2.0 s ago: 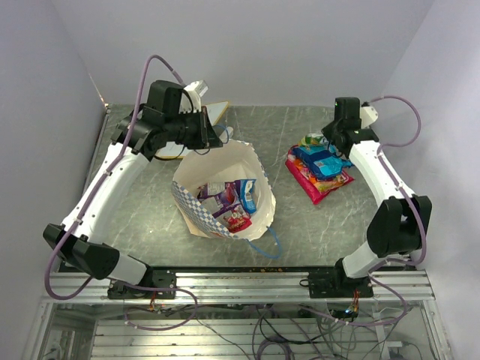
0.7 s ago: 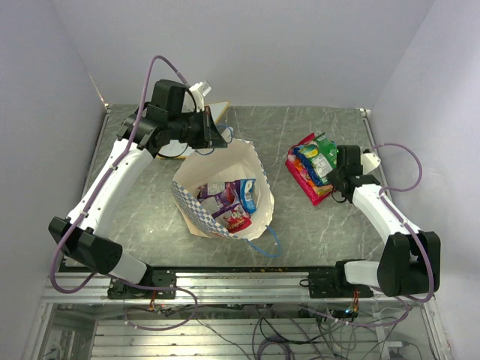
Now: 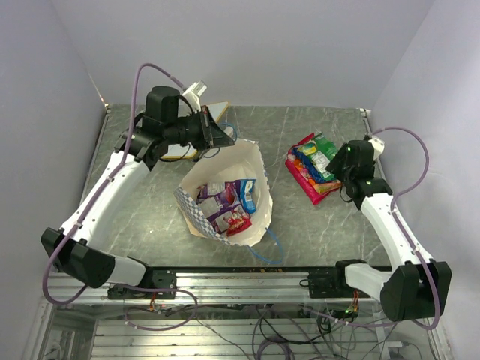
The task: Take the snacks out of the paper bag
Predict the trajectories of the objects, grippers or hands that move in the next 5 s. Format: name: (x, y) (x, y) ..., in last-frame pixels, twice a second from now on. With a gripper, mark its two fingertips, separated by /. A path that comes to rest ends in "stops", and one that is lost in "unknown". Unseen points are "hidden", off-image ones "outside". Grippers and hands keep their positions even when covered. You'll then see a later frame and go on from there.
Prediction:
checkered paper bag: (225, 194) (232, 204) (237, 212) (236, 213) (235, 213) (234, 213) (234, 213) (229, 205) (215, 190) stops
purple snack packet: (221, 208) (223, 213) (226, 218) (226, 218) (227, 217) (227, 217) hidden (227, 205) (222, 190) (224, 194) (235, 186)
small red snack packet: (237, 222) (239, 226) (240, 230) (240, 231) (239, 231) (241, 231) (245, 230) (241, 223) (231, 204) (225, 214) (223, 210)
dark purple snack packet: (217, 193) (221, 199) (224, 204) (225, 203) (227, 201) (227, 201) hidden (227, 197) hidden (215, 187) (216, 187)
robot's left gripper: (234, 143)/(234, 143) (255, 168)/(255, 168) (263, 185)/(263, 185) (260, 177)/(260, 177) (260, 172)/(260, 172) (263, 168)/(263, 168) (262, 167)/(262, 167) (251, 166)/(251, 166) (221, 128)/(221, 128) (238, 155)/(238, 155) (236, 152)/(236, 152)
robot's right gripper: (332, 164)/(346, 173) (306, 158)/(324, 160) (280, 179)/(292, 163) (251, 219)/(255, 199) (234, 224)/(238, 201) (234, 216)/(233, 192) (231, 214)/(229, 193) (225, 204)/(225, 201) (210, 174)/(210, 173) (225, 182)/(225, 181) (242, 179)/(243, 178)

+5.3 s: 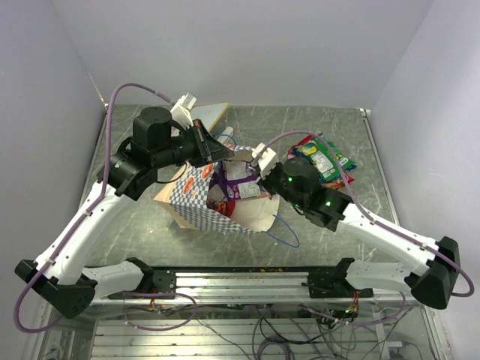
checkered paper bag: (218, 191) (217, 188) (220, 189) (220, 189) (220, 189) (220, 189) (220, 189) (219, 191) (217, 195) (215, 198) (213, 200)
purple snack packet: (241, 181) (273, 164) (305, 137) (322, 138) (323, 147) (321, 152) stops
small red snack packet: (222, 207) (223, 206) (222, 208) (222, 208) (222, 208) (222, 208) (222, 208) (222, 209) (223, 212) (222, 214) (218, 216)
small blue snack bar: hidden (231, 182) (232, 184) (233, 184) (233, 184) (233, 184) (233, 184) (234, 186) (236, 190) (237, 193) (236, 197)
dark purple snack packet: (216, 187) (215, 193) (215, 195) (215, 195) (215, 195) (215, 195) (215, 195) (215, 196) (216, 198) (215, 199) (211, 200)
robot's left gripper: (233, 153)/(233, 153) (229, 155)/(229, 155) (227, 158)/(227, 158) (228, 155)/(228, 155) (228, 159)/(228, 159) (229, 160)/(229, 160) (229, 158)/(229, 158) (232, 159)/(232, 159) (235, 168)/(235, 168) (228, 170)/(228, 170) (221, 173)/(221, 173)
robot's right gripper: (256, 170)/(257, 169) (292, 158)/(293, 157) (321, 136)/(322, 136) (338, 133)/(339, 134) (334, 157)/(335, 157) (334, 159)/(338, 161) (330, 141)/(347, 146) (269, 157)/(284, 156) (249, 192)/(262, 191) (263, 189)/(278, 188) (257, 215)/(270, 213)

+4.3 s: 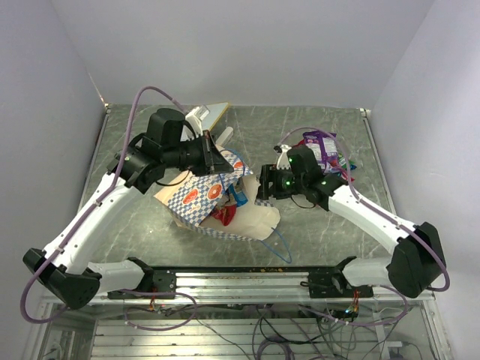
small red snack packet: (223, 213) (220, 216) (216, 218) (215, 219) (215, 219) (214, 219) (213, 218) (211, 217) (209, 214) (211, 211) (212, 210)
robot's left gripper: (233, 169)/(233, 169) (222, 173)/(222, 173) (221, 169)/(221, 169) (222, 173)/(222, 173) (223, 166)/(223, 166) (224, 161)/(224, 161) stops
robot's right gripper: (252, 195)/(266, 193) (267, 202)/(281, 200) (245, 218)/(258, 215) (268, 208)/(281, 191) (240, 247)/(238, 225) (220, 241)/(216, 223) (219, 236)/(214, 222) (214, 232)/(210, 220) (208, 221)/(207, 216) (210, 217)/(210, 216) (214, 217)/(214, 216)

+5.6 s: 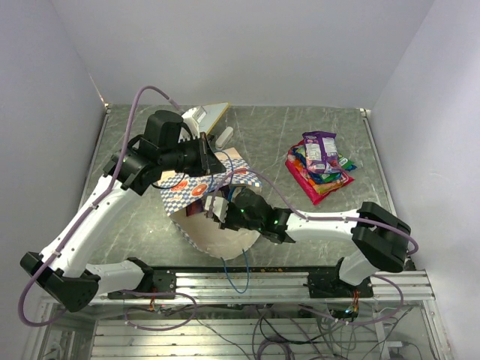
checkered paper bag: (214, 203) (214, 203) (212, 199) (210, 195) (210, 194) (210, 194) (211, 196) (212, 199) (213, 202) stops
small red snack packet: (212, 209) (219, 204) (246, 183) (273, 162) (296, 149) (307, 152) (312, 154) hidden hidden (327, 155) (327, 155)
robot's left gripper: (225, 169)/(225, 169) (226, 176)/(226, 176) (220, 163)/(220, 163) (217, 152)/(217, 152) (213, 148)/(213, 148) (212, 143)/(212, 143) (213, 143)/(213, 143) (223, 149)/(223, 149) (228, 160)/(228, 160) (233, 164)/(233, 164) (231, 163)/(231, 163)
robot's right gripper: (214, 217)/(215, 215) (213, 219)/(214, 218) (230, 211)/(230, 209) (268, 178)/(269, 177) (309, 126)/(311, 125) (328, 132)/(330, 132) (320, 144)/(322, 143) (305, 150)/(325, 147) (289, 184)/(310, 182) (239, 218)/(254, 204) (223, 234)/(237, 219)

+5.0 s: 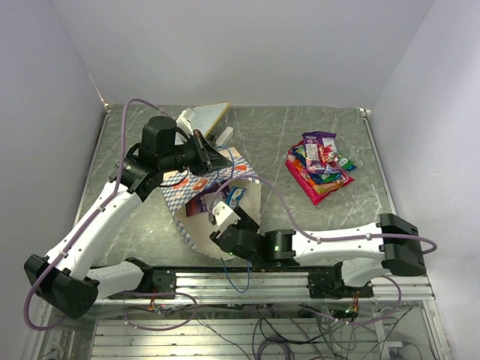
checkered paper bag: (214, 202) (213, 200) (212, 194) (211, 191) (213, 191) (217, 195) (218, 196) stops
small blue snack bar: (234, 202) (234, 201) hidden hidden (225, 197) (226, 198) (252, 198) (280, 174) (282, 157) (285, 180) (287, 188)
dark purple snack packet: (207, 198) (206, 197) (204, 191) (203, 188) (203, 191) (207, 196) (209, 196) stops
robot's left gripper: (231, 163)/(231, 163) (230, 162)/(230, 162) (233, 160)/(233, 160) (230, 162)/(230, 162) (231, 157)/(231, 157) (233, 158)/(233, 158) (232, 157)/(232, 157) (225, 165)/(225, 165) (220, 177)/(220, 177) (220, 184)/(220, 184) (215, 185)/(215, 185)
robot's right gripper: (224, 234)/(238, 219) (223, 213)/(235, 205) (218, 200)/(238, 194) (230, 197)/(233, 196) (224, 199)/(227, 198) (227, 201)/(230, 199) (253, 210)/(256, 206) (285, 174)/(289, 173) (282, 155)/(286, 155) (283, 182)/(285, 182) (284, 187)/(287, 186)

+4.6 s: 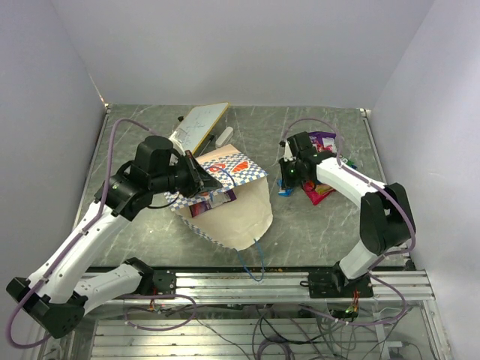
robot's left gripper: (221, 185)/(221, 185) (212, 182)/(212, 182) (212, 179)/(212, 179) (213, 184)/(213, 184) (212, 188)/(212, 188) (210, 186)/(210, 186) (211, 184)/(211, 184) (209, 180)/(209, 180) (208, 180)/(208, 180) (211, 186)/(211, 186) (215, 186)/(215, 186)
robot's right gripper: (283, 187)/(286, 187) (285, 186)/(288, 185) (288, 189)/(294, 187) (284, 181)/(298, 178) (279, 178)/(293, 175) (255, 196)/(264, 188) (218, 215)/(229, 204) (212, 217)/(224, 206) (217, 226)/(221, 208) (214, 220)/(210, 200) (201, 212)/(197, 192)

